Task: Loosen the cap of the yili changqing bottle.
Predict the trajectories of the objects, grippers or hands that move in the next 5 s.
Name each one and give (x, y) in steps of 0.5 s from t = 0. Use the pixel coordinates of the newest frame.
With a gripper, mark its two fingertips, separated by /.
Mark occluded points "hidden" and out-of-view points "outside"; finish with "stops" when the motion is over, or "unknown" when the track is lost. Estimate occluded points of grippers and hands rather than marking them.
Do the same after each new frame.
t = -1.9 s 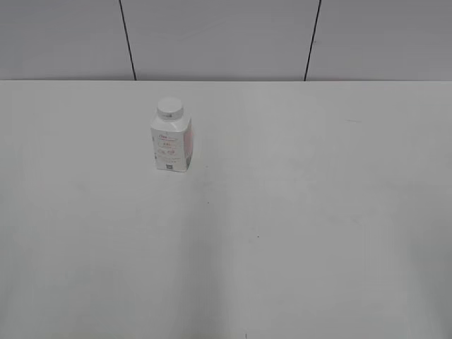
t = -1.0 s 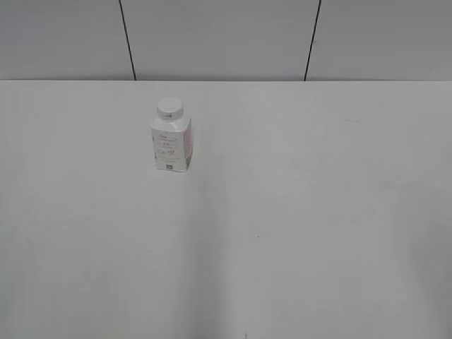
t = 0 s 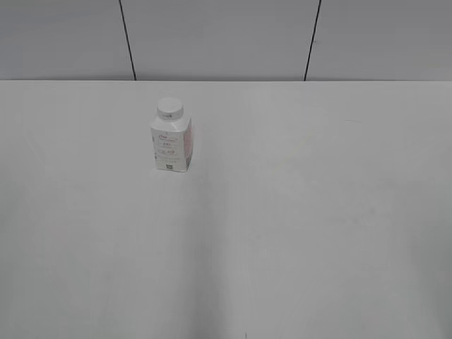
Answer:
robot's left gripper: outside outside outside outside (4, 38)/(22, 38) (63, 62)/(78, 67) (92, 94)/(107, 101) (124, 113)/(141, 132) (148, 120)/(157, 138) (167, 128)/(173, 149) (188, 137)/(193, 158)

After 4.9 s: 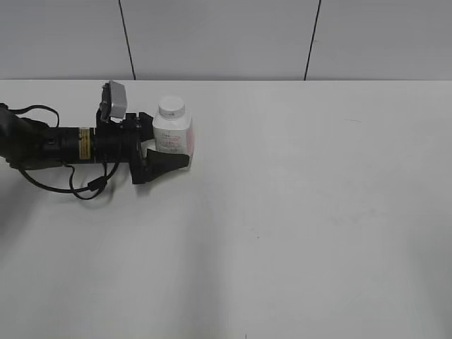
white yogurt bottle: (174, 139) (175, 141) (177, 144) (179, 141) (206, 147) (233, 158) (234, 167) stops
white bottle cap: (172, 106) (173, 108) (175, 111) (178, 107) (208, 112) (235, 121) (235, 131) stops
robot's left gripper: (184, 137)/(189, 158) (193, 138)/(198, 157) (195, 142)/(198, 159) (195, 141)/(199, 157) (223, 143)/(226, 160) (251, 155)/(254, 173) (252, 166)/(255, 183) stops
robot's right gripper: outside outside outside outside outside outside outside outside outside (338, 99)/(379, 107) (274, 81)/(313, 89)

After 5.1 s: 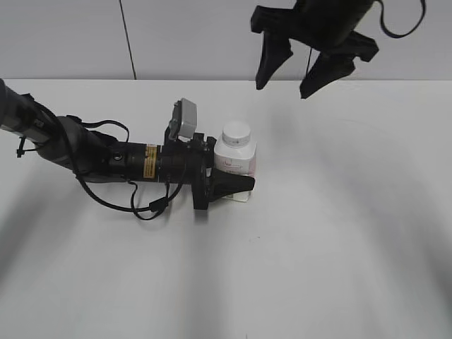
robot's right gripper: (258, 85)/(296, 93) (215, 107)/(251, 113) (217, 120)/(252, 123) (216, 129)/(252, 133) (217, 123)/(253, 127) (221, 134)/(255, 137) (224, 134)/(249, 137) (225, 134)/(250, 136) (229, 137)/(251, 133) (231, 139)/(247, 129) (232, 141)/(243, 128)

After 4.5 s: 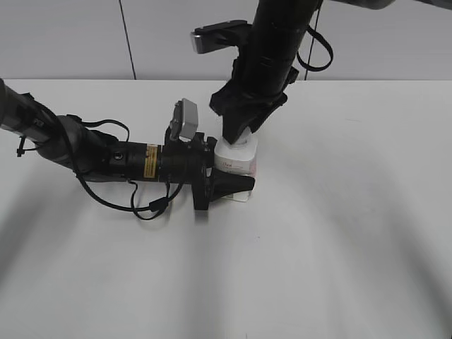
robot's right gripper: (231, 139)/(248, 130) (232, 141)/(243, 128) (238, 141)/(244, 125) (242, 142)/(241, 124) (243, 141)/(242, 123) (243, 144)/(243, 121) (231, 138)/(246, 117) (227, 128)/(261, 124) (217, 125)/(253, 128) (213, 135)/(249, 137) (218, 138)/(247, 140)

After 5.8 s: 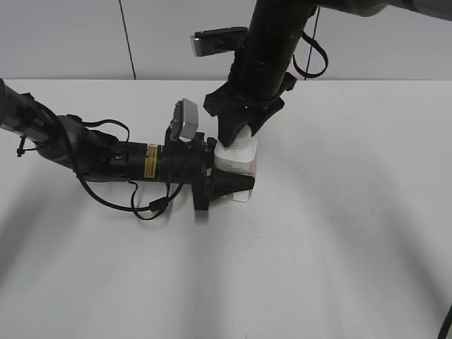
robot's right gripper: (225, 142)/(244, 134) (230, 146)/(238, 131) (235, 147)/(234, 129) (236, 147)/(232, 129) (236, 147)/(232, 129) (236, 148)/(232, 129) (234, 149)/(233, 129) (235, 149)/(235, 129) (235, 142)/(237, 121) (233, 123)/(239, 103) (224, 112)/(248, 105)

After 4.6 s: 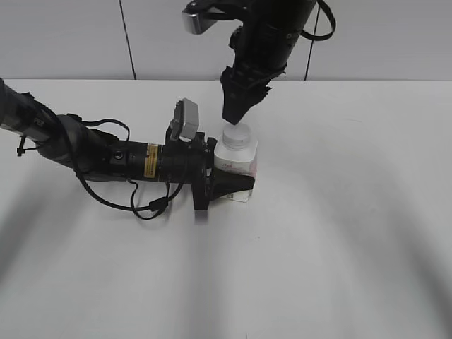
white bottle cap: (237, 133) (237, 133) (237, 133) (237, 133) (238, 132) (238, 132) (238, 132) (238, 132) (238, 131) (240, 122) (244, 110)
robot's right gripper: (230, 119)/(242, 101) (224, 111)/(251, 106) (225, 107)/(255, 109) (222, 119)/(252, 122) (221, 133)/(250, 135) (222, 134)/(247, 136) (223, 137)/(246, 133) (229, 142)/(238, 127) (233, 144)/(234, 126) (236, 140)/(237, 122) (236, 120)/(240, 102)

